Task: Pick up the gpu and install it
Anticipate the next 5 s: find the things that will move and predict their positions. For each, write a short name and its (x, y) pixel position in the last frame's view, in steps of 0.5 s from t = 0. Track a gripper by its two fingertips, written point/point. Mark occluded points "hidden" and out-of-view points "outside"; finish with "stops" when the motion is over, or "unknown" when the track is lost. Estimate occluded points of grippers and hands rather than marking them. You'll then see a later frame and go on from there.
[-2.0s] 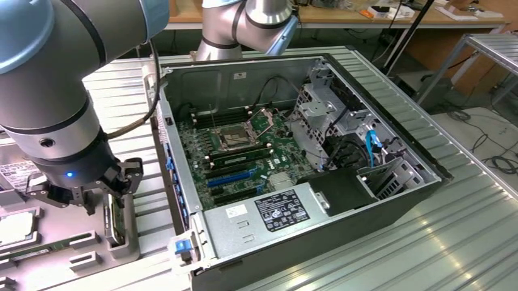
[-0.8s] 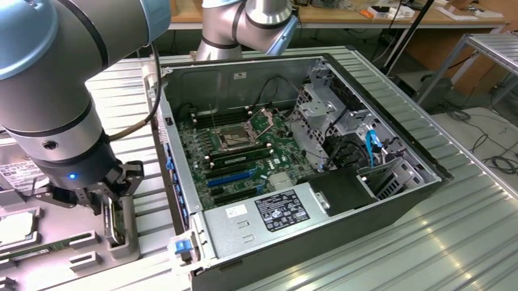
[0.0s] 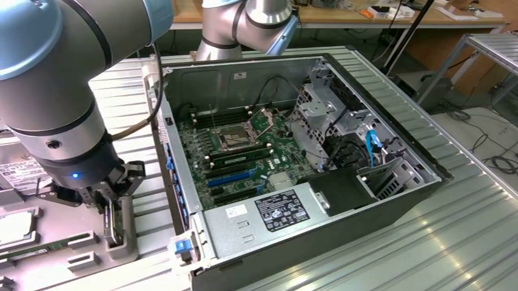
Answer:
graphics card: (113, 209) (113, 209) (113, 209) (112, 209) (112, 209) (111, 206) (109, 204) (108, 202) stops
gripper: (116, 205)/(105, 208) (117, 205)/(105, 208) (117, 205)/(105, 208) (117, 205)/(105, 208) (116, 204)/(105, 207) (115, 202)/(104, 205) (114, 200)/(102, 202) (113, 197)/(101, 200) stops

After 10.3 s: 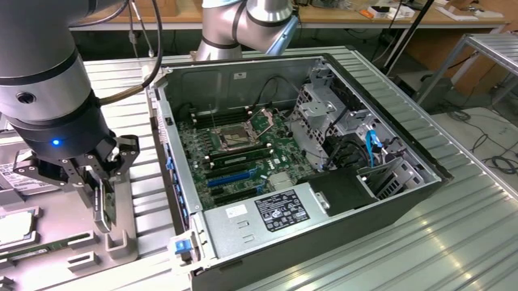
graphics card: (103, 192) (102, 192) (102, 192) (102, 191) (101, 190) (101, 189) (100, 188) (99, 186) (98, 184) stops
gripper: (108, 187)/(95, 189) (108, 186)/(95, 189) (108, 186)/(95, 189) (108, 186)/(95, 188) (107, 185)/(94, 187) (107, 183)/(94, 186) (106, 182)/(93, 184) (105, 180)/(92, 183) (104, 178)/(91, 180) stops

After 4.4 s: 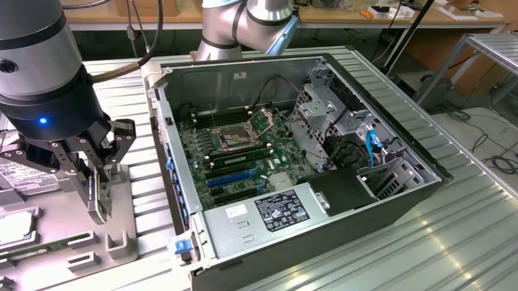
graphics card: (98, 183) (97, 182) (97, 181) (97, 180) (97, 179) (96, 178) (96, 177) (96, 176) (93, 173) (92, 170) (91, 168)
gripper: (104, 176)/(90, 179) (103, 175)/(89, 177) (103, 175)/(89, 177) (102, 174)/(89, 177) (102, 174)/(88, 176) (102, 173)/(88, 175) (102, 172)/(88, 175) (101, 170)/(86, 173) (99, 167)/(85, 170) (98, 164)/(83, 167) (97, 162)/(82, 164)

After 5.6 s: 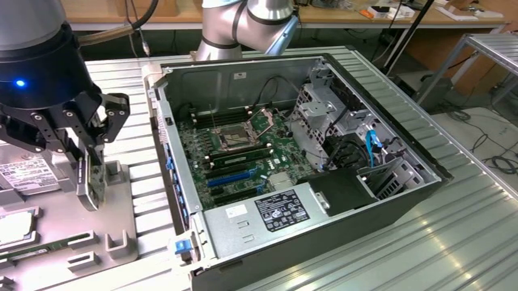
graphics card: (91, 166) (89, 162) (88, 160) (87, 158) (86, 156) (87, 155) (88, 155) (89, 155) (91, 154) stops
gripper: (96, 159)/(80, 162) (94, 157)/(79, 159) (93, 154)/(78, 156) (92, 152)/(77, 154) (91, 150)/(75, 152) (91, 149)/(75, 151) (91, 149)/(75, 151) (91, 148)/(75, 151) (97, 147)/(82, 150) stops

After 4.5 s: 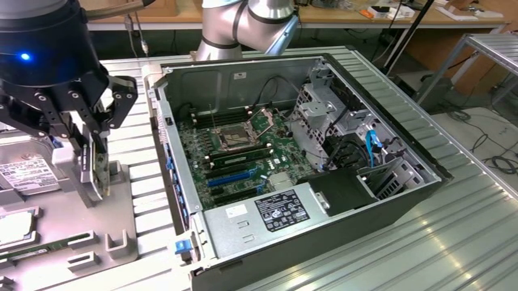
graphics card: (95, 154) (95, 153) (94, 151) (92, 149) (90, 148) (88, 146) (86, 144) (85, 142) (87, 140) (90, 139) (98, 138)
gripper: (100, 147)/(84, 149) (101, 146)/(85, 148) (99, 144)/(83, 146) (98, 143)/(81, 144) (97, 142)/(80, 144) (96, 141)/(79, 143) (94, 140)/(78, 142) (91, 137)/(75, 138) (90, 134)/(73, 136) (96, 133)/(79, 135) (104, 132)/(88, 133)

